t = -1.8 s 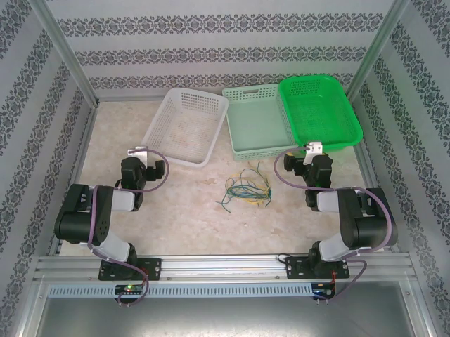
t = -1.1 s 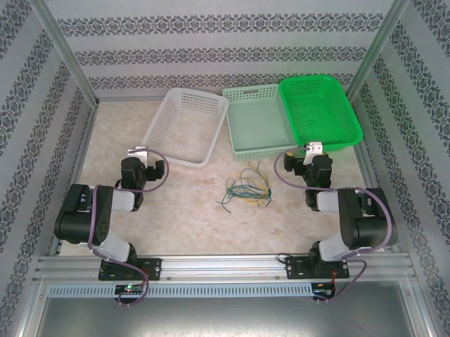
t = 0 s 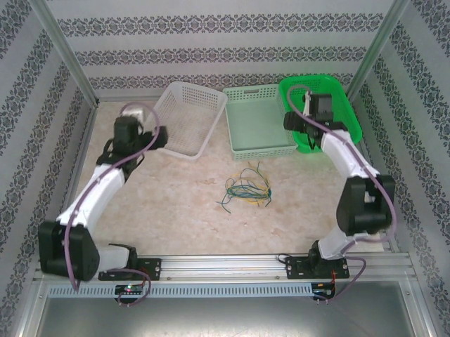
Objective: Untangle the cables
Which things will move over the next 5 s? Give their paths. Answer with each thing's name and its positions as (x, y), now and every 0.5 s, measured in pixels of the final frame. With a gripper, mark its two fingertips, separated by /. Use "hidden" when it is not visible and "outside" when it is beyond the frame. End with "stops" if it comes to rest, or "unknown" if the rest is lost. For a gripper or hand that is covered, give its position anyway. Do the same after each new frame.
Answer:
white plastic basket: (184, 119) (182, 118) (176, 117) (162, 123) (150, 125) (149, 124) (155, 126) stops
pale green plastic basket: (258, 121) (255, 121) (247, 121) (233, 124) (224, 126) stops
bright green plastic basket: (319, 114) (317, 115) (312, 116) (297, 117) (288, 119) stops
blue cable: (247, 190) (247, 190) (247, 190) (247, 190) (247, 190) (247, 190) (247, 190) (247, 190) (247, 190) (247, 182) (243, 181)
yellow cable: (253, 191) (253, 191) (253, 191) (253, 191) (253, 191) (253, 191) (253, 191) (253, 191) (253, 191) (249, 185) (244, 186)
green cable: (242, 194) (242, 194) (242, 194) (242, 194) (242, 194) (242, 194) (242, 194) (242, 194) (242, 194) (238, 183) (234, 181)
blue cable: (246, 189) (246, 189) (246, 189) (246, 189) (246, 189) (246, 189) (246, 189) (246, 189) (246, 189) (245, 181) (240, 179)
robot's left gripper: (136, 133)/(161, 131) (187, 140)/(205, 145) (189, 146)/(203, 149) (184, 156)/(193, 156) (173, 146)/(179, 144) (180, 149)/(188, 148) (180, 151)/(202, 150) (198, 167)/(219, 177) (226, 193)/(236, 200) (226, 180)/(226, 181) (215, 172)/(215, 172)
robot's right gripper: (290, 120)/(309, 122) (285, 129)/(302, 131) (277, 134)/(282, 134) (260, 136)/(265, 136) (257, 139)/(265, 140) (256, 143)/(270, 146) (263, 165)/(276, 169) (262, 186)/(275, 190) (258, 188)/(271, 193) (265, 189)/(274, 193) (268, 190)/(276, 193)

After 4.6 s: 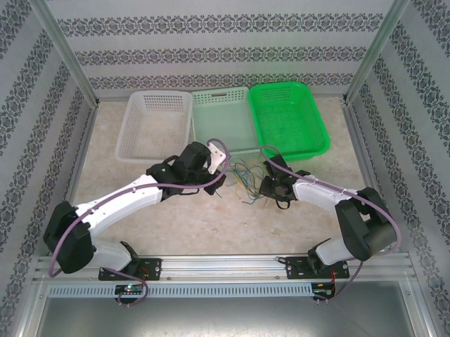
blue cable: (247, 180) (242, 181) (236, 182) (232, 182) (231, 179) (230, 179) (228, 180) (227, 179) (226, 180) (227, 180) (264, 157)
yellow cable: (248, 183) (243, 187) (238, 191) (233, 193) (233, 188) (231, 186) (228, 185) (227, 184) (223, 183) (223, 182) (235, 181)
yellow cable: (250, 179) (245, 180) (241, 181) (237, 181) (236, 179) (235, 177) (234, 176) (233, 176) (230, 176) (229, 175) (238, 173)
green cable: (238, 180) (233, 181) (229, 181) (226, 181) (224, 178) (221, 174) (218, 169) (216, 167) (215, 168) (215, 167) (216, 172)
green cable: (251, 184) (245, 186) (239, 189) (234, 191) (232, 189) (231, 187) (231, 184) (230, 183) (228, 184) (227, 185) (237, 185)
blue cable: (245, 179) (239, 180) (234, 180) (229, 180) (229, 177) (227, 177) (224, 176) (222, 176) (220, 176) (221, 176) (226, 175)
robot's left gripper: (223, 177)/(224, 177) (213, 172)/(213, 172) (207, 172)/(207, 173) (213, 175)/(214, 175) (218, 170)/(219, 170) (218, 168)/(218, 168) (207, 157)/(207, 157) (204, 156)/(205, 156) (207, 158)/(208, 158) (208, 157)/(208, 158) (201, 161)/(202, 162)
robot's right gripper: (265, 189)/(274, 193) (269, 191)/(276, 194) (257, 186)/(272, 190) (248, 186)/(264, 188) (239, 195)/(254, 192) (243, 194)/(248, 193) (252, 193)/(253, 193) (253, 190)/(265, 188) (234, 184)/(247, 179) (236, 182)/(237, 181) (266, 168)/(267, 168)

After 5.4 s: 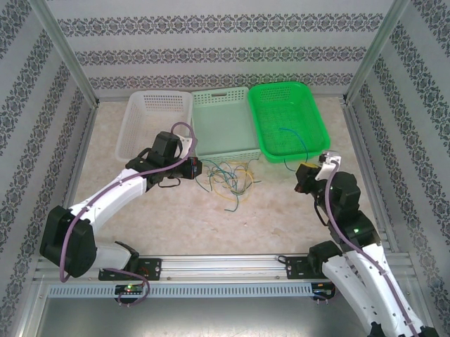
blue cable: (296, 146) (271, 139) (250, 122) (237, 128) (233, 133) stops
yellow cable: (231, 184) (231, 184) (231, 184) (231, 184) (231, 184) (231, 184) (231, 184) (228, 183) (231, 184) (238, 184) (245, 184)
yellow cable: (236, 176) (236, 176) (236, 176) (236, 176) (236, 176) (236, 176) (235, 176) (231, 178) (229, 183) (231, 186) (234, 188)
green cable: (215, 176) (216, 178) (216, 179) (215, 178) (214, 178) (214, 175) (214, 173) (213, 171) (207, 170) (204, 168) (200, 167)
green cable: (236, 187) (236, 187) (236, 187) (236, 187) (236, 187) (236, 187) (235, 187) (230, 187) (223, 188) stops
robot's left gripper: (201, 167)/(202, 167) (202, 173)/(202, 173) (201, 176)/(201, 176) (200, 174)/(200, 174) (199, 174)/(199, 174) (198, 169)/(199, 169) (199, 167)/(199, 167) (198, 164)/(199, 164) (190, 161)/(190, 161) (180, 165)/(181, 165) (180, 162)/(180, 162)
robot's right gripper: (299, 164)/(300, 164) (275, 152)/(276, 152) (255, 134)/(256, 135) (239, 132)/(241, 133) (234, 132)/(244, 136) (234, 160)/(246, 160) (224, 184)/(236, 181) (229, 187)/(231, 186) (233, 184)/(234, 183) (256, 183)/(258, 183) (270, 193)/(271, 193)

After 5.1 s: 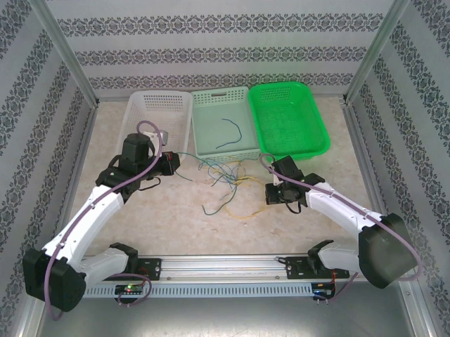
yellow cable: (247, 184) (253, 168) (260, 152) (268, 140) (273, 125) (269, 119) (259, 118) (246, 118) (237, 118) (235, 124) (229, 133)
yellow cable: (235, 189) (236, 186) (238, 182) (242, 181) stops
green cable: (200, 166) (203, 169) (206, 171) (207, 178) (209, 187) (211, 192) stops
green cable: (226, 190) (229, 190) (233, 190) stops
blue cable: (224, 175) (228, 171) (232, 167) (233, 165) (236, 180) (237, 191) stops
robot's left gripper: (179, 159)/(179, 159) (179, 162)/(179, 162) (182, 176)/(182, 176) (182, 183)/(182, 183) (181, 185)/(182, 185) (179, 186)/(188, 186) (158, 182)/(182, 181) (177, 148)/(197, 148) (200, 134)/(215, 134) (206, 128)/(210, 128) (182, 117)/(182, 116)
robot's right gripper: (270, 195)/(270, 195) (273, 177)/(273, 177) (283, 147)/(284, 147) (290, 136)/(291, 136) (301, 129)/(302, 129) (300, 125)/(301, 125) (288, 121)/(288, 121) (274, 121)/(274, 121) (265, 118)/(266, 118) (259, 122)/(259, 122) (266, 148)/(267, 148)

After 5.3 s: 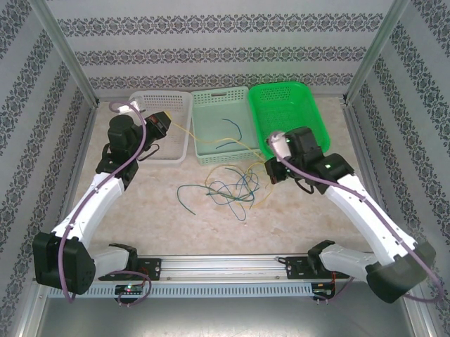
yellow cable: (221, 142) (214, 147) (238, 147) (263, 134) (288, 121) (290, 121) (286, 124) stops
robot's left gripper: (167, 114)/(168, 113) (154, 119)/(154, 119) (150, 116)/(164, 105) (141, 117)/(158, 107) (141, 122)/(159, 112) (141, 127)/(159, 117) (145, 135)/(163, 125) (187, 158)/(206, 158) (192, 165)/(212, 165) stops
robot's right gripper: (268, 166)/(268, 166) (278, 171)/(279, 170) (265, 151)/(265, 151) (300, 113)/(301, 114) (312, 125)/(312, 125) (305, 131)/(305, 131) (296, 135)/(311, 140) (280, 165)/(294, 166) (270, 186)/(283, 187) (270, 181)/(277, 182) (275, 175)/(275, 175)

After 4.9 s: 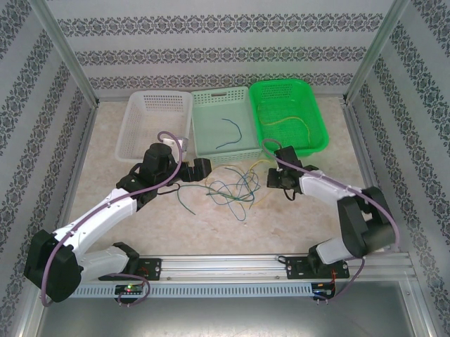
yellow cable: (245, 181) (251, 171) (258, 161) (253, 159) (249, 163) (243, 171) (240, 172) stops
green cable: (211, 194) (216, 192) (221, 189) (221, 188) (219, 189) (213, 192) (208, 198) stops
blue cable: (236, 194) (240, 191) (246, 186) (246, 184) (243, 187) (237, 189) stops
robot's left gripper: (190, 163)/(210, 164) (191, 160)/(212, 161) (207, 151)/(227, 154) (234, 144)/(250, 151) (253, 144)/(260, 147) (241, 145)/(242, 146) (237, 159)/(238, 159) (230, 156)/(231, 156) (233, 152)/(233, 152) (235, 152)/(236, 152) (232, 147)/(232, 148)
robot's right gripper: (274, 179)/(275, 179) (279, 161)/(280, 161) (281, 138)/(281, 138) (267, 142)/(268, 142) (262, 145)/(263, 145) (277, 167)/(277, 167) (281, 161)/(281, 161) (273, 165)/(280, 164) (266, 181)/(283, 183) (256, 183)/(272, 187) (260, 182)/(261, 182)

